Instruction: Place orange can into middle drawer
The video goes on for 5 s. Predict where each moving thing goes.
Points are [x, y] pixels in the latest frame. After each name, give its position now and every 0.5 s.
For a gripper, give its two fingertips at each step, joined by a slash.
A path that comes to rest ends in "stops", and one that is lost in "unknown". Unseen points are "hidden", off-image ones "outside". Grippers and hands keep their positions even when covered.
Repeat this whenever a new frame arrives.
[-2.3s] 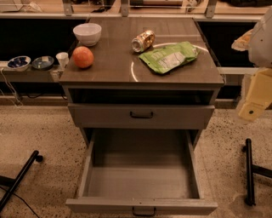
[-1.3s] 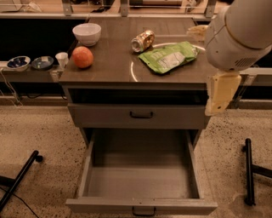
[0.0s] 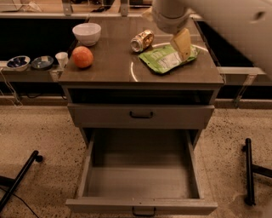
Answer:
green chip bag: [169, 57] [169, 57] [169, 57] [169, 56] [167, 54] [167, 54] [167, 54] [167, 54] [166, 54] [160, 53] [156, 52]
robot gripper: [143, 15]/[184, 60] [142, 19]/[182, 58] [142, 23]/[179, 57] [138, 28]/[176, 55] [131, 18]/[167, 47] [128, 11]/[163, 40] [126, 16]/[160, 40] [126, 25]/[158, 44] [125, 35]/[155, 49] [124, 36]/[147, 46] [124, 36]/[142, 45]

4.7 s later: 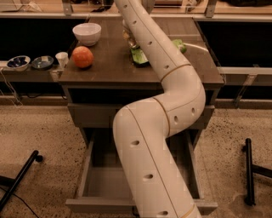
orange can: [139, 39] [139, 36] [146, 24] [155, 18] [162, 31] [160, 30] [155, 24] [138, 40] [131, 43] [129, 37] [126, 31]
robot gripper: [124, 36]/[145, 45] [125, 34]/[143, 44] [135, 20]/[152, 34] [145, 14]/[161, 30] [152, 26]/[167, 43] [150, 25]/[165, 42] [145, 18]/[160, 36] [129, 35]/[140, 53] [122, 39]/[133, 56] [120, 36]/[133, 52] [116, 33]/[134, 46]

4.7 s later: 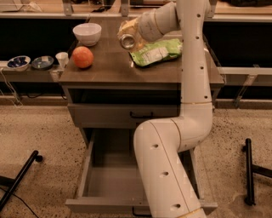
orange can: [128, 36] [124, 29] [121, 23] [125, 26] [129, 30] [135, 34] [146, 41] [150, 57] [150, 79] [151, 110] [155, 161]
robot gripper: [119, 34]/[133, 51] [115, 33]/[135, 44] [111, 31]/[137, 37] [116, 35]/[141, 40] [121, 40]/[145, 43] [128, 47]/[153, 48] [141, 57]/[169, 56] [146, 74]/[172, 70] [148, 96]/[168, 90] [153, 126]/[166, 118] [164, 176]/[167, 160]

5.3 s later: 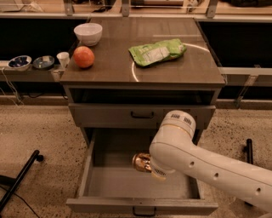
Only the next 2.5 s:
orange can: [149, 164] [146, 164] [147, 172] [144, 173] [142, 172] [139, 174]
robot gripper: [158, 178]/[162, 161] [153, 175]/[157, 161] [152, 182]/[156, 169] [149, 184]/[153, 170] [145, 183]/[151, 171] [140, 186]/[149, 169]

